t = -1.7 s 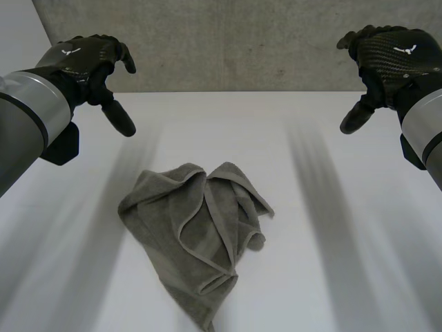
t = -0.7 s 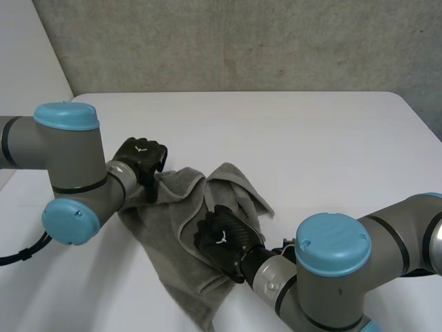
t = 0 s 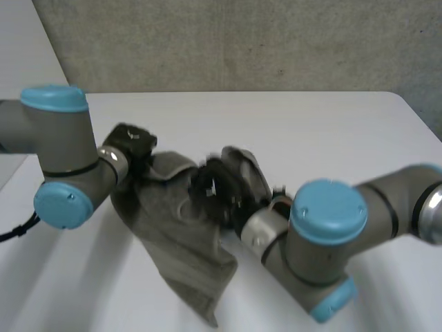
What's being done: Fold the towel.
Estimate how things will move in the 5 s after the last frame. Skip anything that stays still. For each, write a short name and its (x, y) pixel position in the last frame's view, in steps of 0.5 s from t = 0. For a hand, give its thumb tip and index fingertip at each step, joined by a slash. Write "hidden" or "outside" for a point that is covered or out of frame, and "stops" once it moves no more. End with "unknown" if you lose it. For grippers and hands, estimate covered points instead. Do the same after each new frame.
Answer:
gray towel: (191, 219) (203, 193) (210, 180) (207, 183) (206, 186) (206, 186) (206, 186) (201, 167) (189, 121) (192, 150) (197, 179)
left robot hand: (147, 170)/(153, 158) (143, 184)/(149, 170) (137, 197)/(144, 181) (128, 209)/(137, 191) (123, 211)/(133, 192) (123, 203)/(132, 185) (123, 202)/(131, 186) (113, 172)/(120, 158) (89, 96)/(97, 83) (91, 133)/(101, 118) (90, 177)/(101, 157)
right robot hand: (207, 214)/(191, 196) (254, 188)/(237, 168) (288, 181)/(270, 157) (302, 201)/(283, 171) (312, 220)/(290, 182) (312, 235)/(287, 190) (301, 237)/(281, 202) (290, 192)/(277, 169) (290, 102)/(280, 80) (291, 149)/(275, 119) (297, 213)/(275, 173)

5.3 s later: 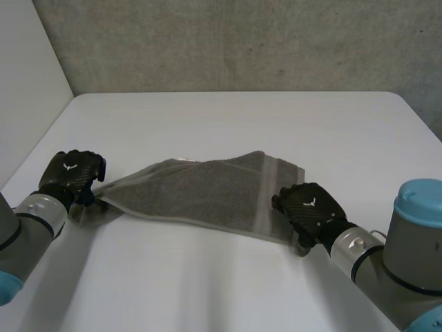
gray towel: (200, 196) (200, 196) (200, 196) (201, 194) (205, 192) (212, 195) (222, 196) (224, 196) (220, 162) (201, 76) (203, 150)
left robot hand: (89, 203)/(101, 180) (87, 205)/(99, 182) (87, 206)/(99, 183) (88, 206)/(100, 183) (88, 206)/(100, 181) (97, 224)/(110, 197) (101, 242)/(117, 216) (99, 238)/(114, 218) (85, 163)/(94, 145) (58, 49)/(65, 35) (91, 155)/(95, 143)
right robot hand: (301, 252)/(275, 205) (299, 249)/(275, 207) (293, 240)/(273, 207) (297, 225)/(282, 202) (317, 211)/(304, 191) (333, 200)/(323, 180) (345, 192)/(336, 173) (347, 191)/(339, 172) (341, 125)/(332, 103) (347, 32)/(337, 18) (337, 151)/(325, 137)

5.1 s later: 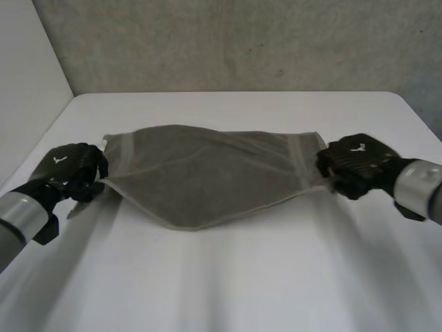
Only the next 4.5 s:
gray towel: (204, 173) (217, 183) (225, 187) (224, 182) (224, 183) (223, 183) (235, 184) (288, 191) (265, 191) (241, 192)
left robot hand: (101, 187)/(104, 175) (86, 170)/(90, 160) (117, 164)/(124, 153) (120, 162)/(126, 147) (114, 167)/(116, 134) (109, 172)/(109, 125) (113, 179)/(112, 132) (115, 184)/(115, 136) (123, 188)/(125, 141) (132, 193)/(135, 145)
right robot hand: (334, 185)/(321, 170) (383, 164)/(372, 151) (349, 160)/(340, 146) (338, 163)/(327, 143) (347, 181)/(330, 145) (353, 194)/(333, 151) (362, 182)/(350, 163) (411, 146)/(400, 126) (359, 180)/(348, 158) (307, 214)/(296, 191)

